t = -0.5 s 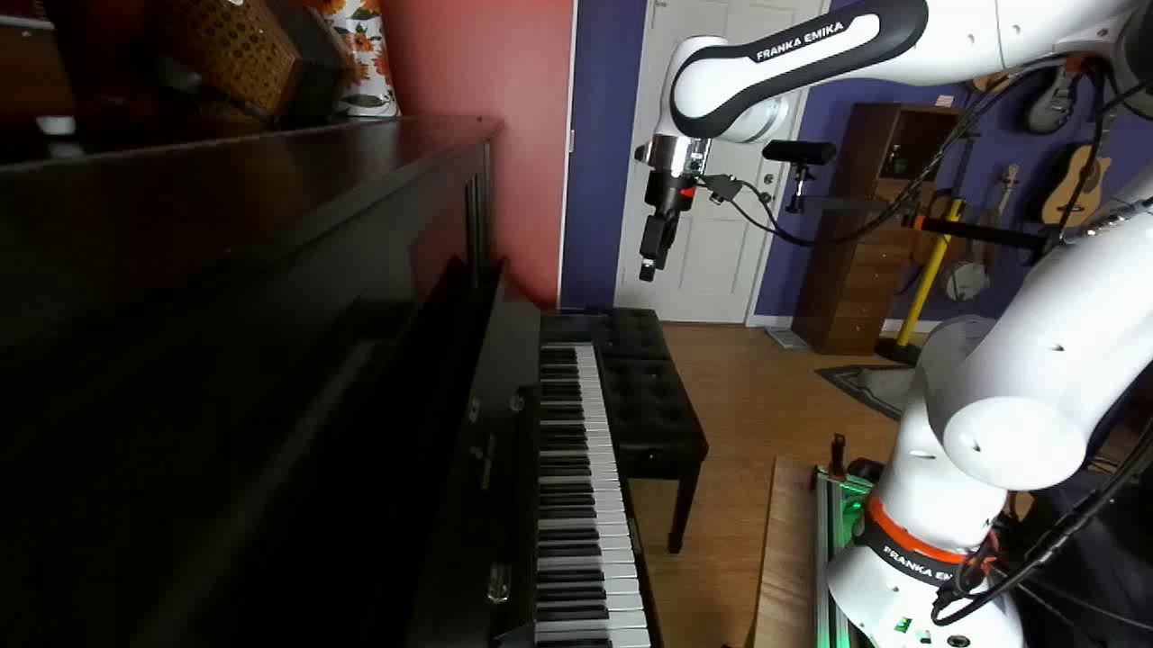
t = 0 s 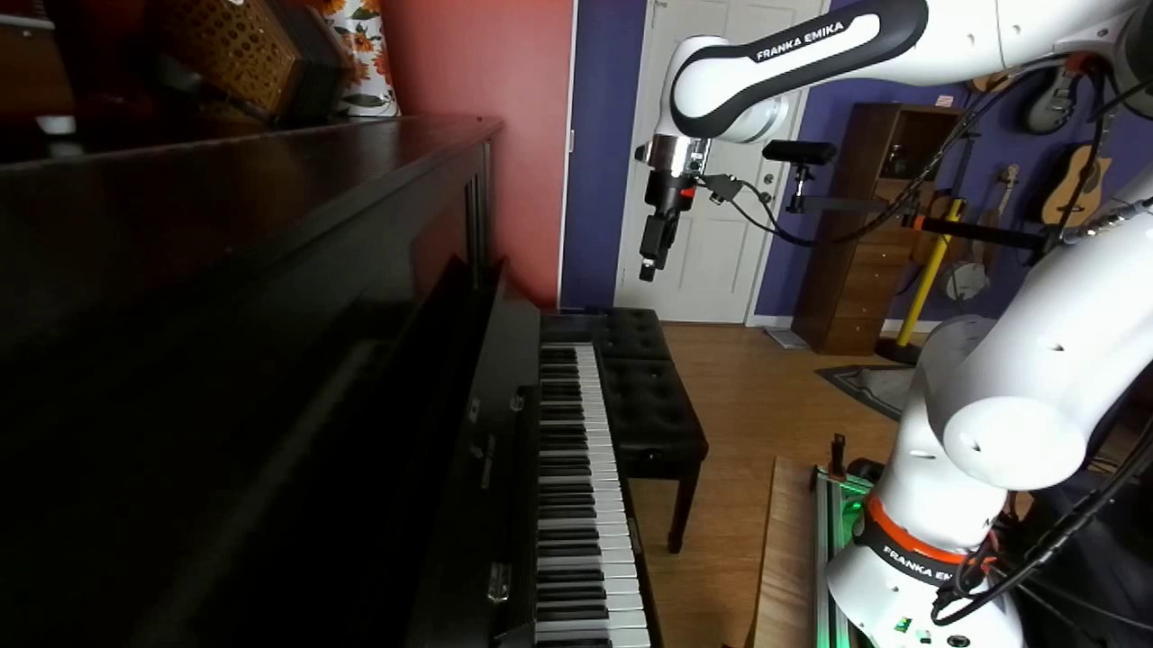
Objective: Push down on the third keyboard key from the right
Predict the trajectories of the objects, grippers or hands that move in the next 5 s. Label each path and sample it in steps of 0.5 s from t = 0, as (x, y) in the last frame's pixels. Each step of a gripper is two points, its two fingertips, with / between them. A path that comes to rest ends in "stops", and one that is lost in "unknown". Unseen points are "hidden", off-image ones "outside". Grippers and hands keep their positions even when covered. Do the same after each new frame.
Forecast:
gripper: (659, 271)/(648, 282) (673, 281)/(669, 296) (659, 290)/(661, 307) (658, 288)/(660, 305) (638, 291)/(641, 310) (604, 309)/(603, 327) (602, 310)/(600, 327) (607, 333)/(604, 346) (604, 346)/(602, 351) (597, 352)/(597, 352) (594, 354)/(594, 354)

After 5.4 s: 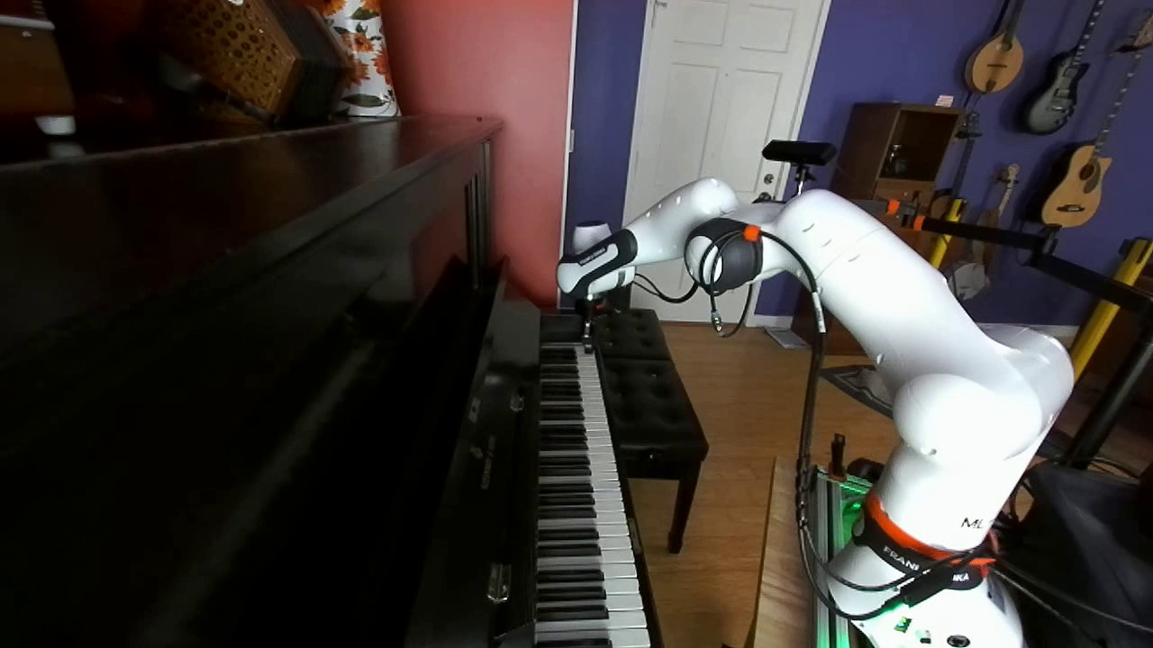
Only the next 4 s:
gripper: (591, 355)/(591, 355) (590, 358)/(590, 359) (589, 360)/(589, 361) (589, 361)/(589, 361) (589, 360)/(589, 360) (584, 344)/(583, 346) (582, 325)/(580, 337) (582, 313)/(579, 330) (591, 310)/(588, 327)

